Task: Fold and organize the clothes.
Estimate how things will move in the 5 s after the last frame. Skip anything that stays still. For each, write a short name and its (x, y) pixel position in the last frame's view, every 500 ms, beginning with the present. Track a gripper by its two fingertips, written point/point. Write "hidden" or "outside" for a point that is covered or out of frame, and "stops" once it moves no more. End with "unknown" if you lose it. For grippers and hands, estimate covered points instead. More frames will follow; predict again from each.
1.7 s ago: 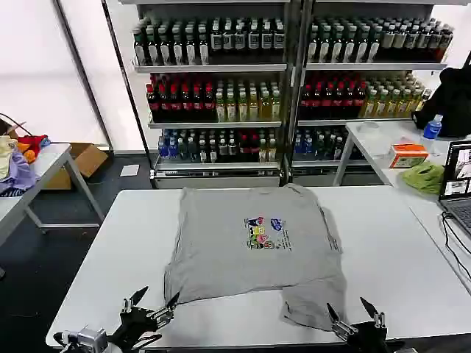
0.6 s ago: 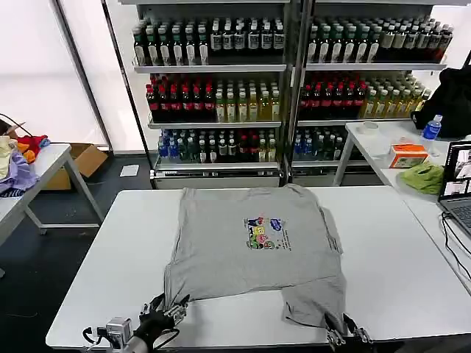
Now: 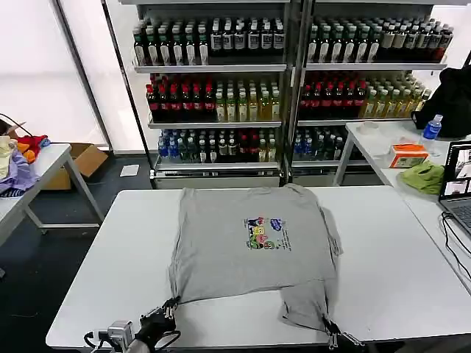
gray printed shirt: (258, 247) (249, 253) (240, 258) (239, 251) (241, 241) (241, 236) (241, 236) (241, 236) (241, 237) (237, 243) (232, 255)
robot's left gripper: (178, 299)/(179, 299) (167, 296)/(167, 296) (143, 302)/(144, 302) (143, 280)/(144, 280) (157, 257)/(158, 257) (153, 235)/(177, 240) (148, 237)/(172, 242) (155, 255)/(178, 260) (166, 264)/(166, 264) (165, 274)/(165, 274) (156, 297)/(156, 298)
robot's right gripper: (320, 316)/(320, 316) (314, 325)/(314, 325) (316, 316)/(316, 316) (323, 275)/(323, 275) (321, 241)/(321, 241) (293, 240)/(317, 233) (300, 250)/(325, 244) (303, 268)/(328, 264) (310, 271)/(310, 271) (302, 278)/(302, 278) (307, 293)/(307, 293)

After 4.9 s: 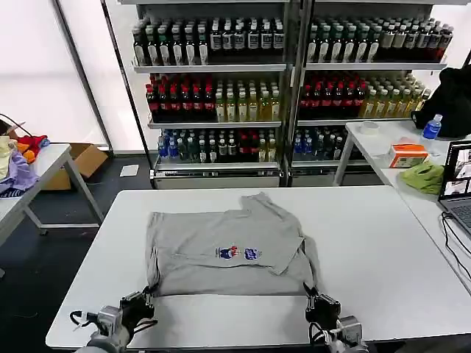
gray printed shirt: (233, 253) (231, 261) (230, 268) (230, 268) (230, 268) (229, 268) (225, 266) (224, 264) (223, 262) (222, 263) (222, 272)
robot's left gripper: (157, 289)/(158, 289) (134, 302)/(161, 307) (121, 270)/(148, 277) (128, 236)/(150, 243) (128, 226)/(149, 232) (141, 230)/(156, 234) (146, 231)/(155, 234) (152, 229)/(152, 230) (149, 222)/(150, 222) (145, 224)/(145, 224) (138, 244)/(138, 244)
robot's right gripper: (305, 287)/(305, 287) (300, 290)/(327, 282) (311, 249)/(335, 241) (281, 218)/(299, 209) (262, 215)/(279, 207) (259, 209)/(259, 209) (253, 210)/(253, 210) (256, 209)/(256, 209) (259, 205)/(259, 205) (265, 209)/(265, 209) (271, 239)/(271, 239)

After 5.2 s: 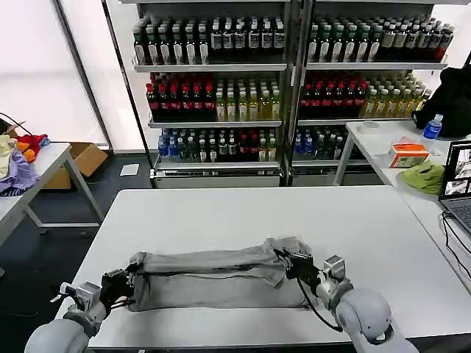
gray printed shirt: (223, 278) (225, 278) (226, 278) (226, 278) (226, 278) (226, 278) (184, 277) (163, 271) (186, 274) (197, 276) (198, 277)
robot's left gripper: (130, 258)/(154, 266) (122, 265)/(147, 274) (123, 267)/(150, 271) (127, 269)/(152, 267) (145, 278)/(147, 278) (148, 278)/(149, 278) (111, 264)/(112, 264) (89, 231)/(91, 231) (168, 241)/(169, 241) (209, 254)/(210, 254) (215, 256)/(237, 260)
robot's right gripper: (264, 258)/(284, 247) (283, 263)/(305, 251) (307, 251)/(332, 241) (315, 259)/(340, 250) (316, 259)/(341, 251) (314, 257)/(339, 250) (318, 252)/(343, 245) (319, 254)/(344, 248) (321, 260)/(346, 254) (317, 267)/(342, 261) (317, 269)/(342, 263)

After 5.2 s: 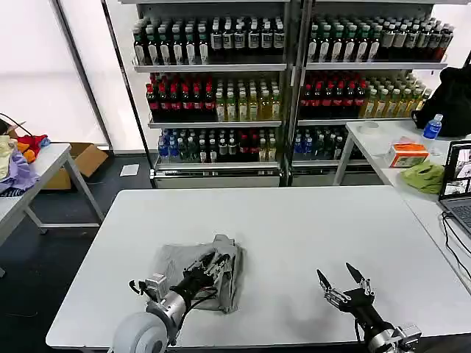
gray printed shirt: (198, 277) (198, 277) (198, 277) (198, 277) (198, 276) (197, 276) (148, 267) (119, 256) (157, 256) (199, 264) (207, 266)
robot's left gripper: (212, 256)/(235, 259) (171, 238)/(195, 239) (146, 263)/(170, 263) (155, 268)/(178, 266) (164, 267)/(173, 267) (169, 268)/(169, 268) (134, 251)/(135, 251) (79, 228)/(79, 228) (172, 241)/(173, 241) (236, 249)/(256, 244) (208, 228)/(230, 225)
robot's right gripper: (317, 268)/(342, 262) (315, 269)/(340, 263) (315, 269)/(340, 263) (313, 270)/(338, 264) (314, 271)/(339, 265) (319, 266)/(344, 260) (329, 262)/(354, 258) (332, 263)/(357, 258) (332, 265)/(358, 261) (317, 263)/(343, 258) (258, 257)/(280, 254)

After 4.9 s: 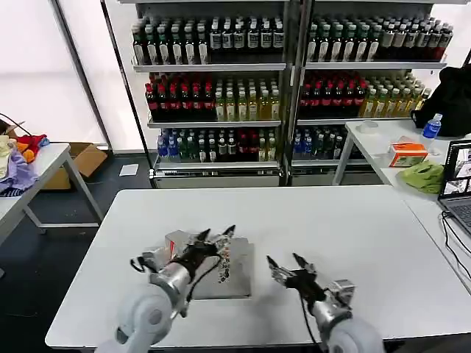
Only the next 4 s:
gray printed shirt: (205, 266) (213, 266) (221, 266) (243, 263) (259, 261) stops
robot's left gripper: (224, 233)/(245, 230) (157, 217)/(180, 213) (134, 214)/(157, 209) (131, 215)/(154, 209) (136, 213)/(159, 208) (130, 216)/(152, 210) (135, 217)/(157, 211) (143, 224)/(165, 219) (144, 234)/(167, 231)
robot's right gripper: (272, 256)/(295, 253) (231, 267)/(231, 267) (239, 268)/(239, 268) (272, 262)/(294, 254) (272, 230)/(296, 222) (238, 244)/(259, 234) (268, 224)/(292, 215) (321, 227)/(347, 223) (335, 242)/(362, 238)

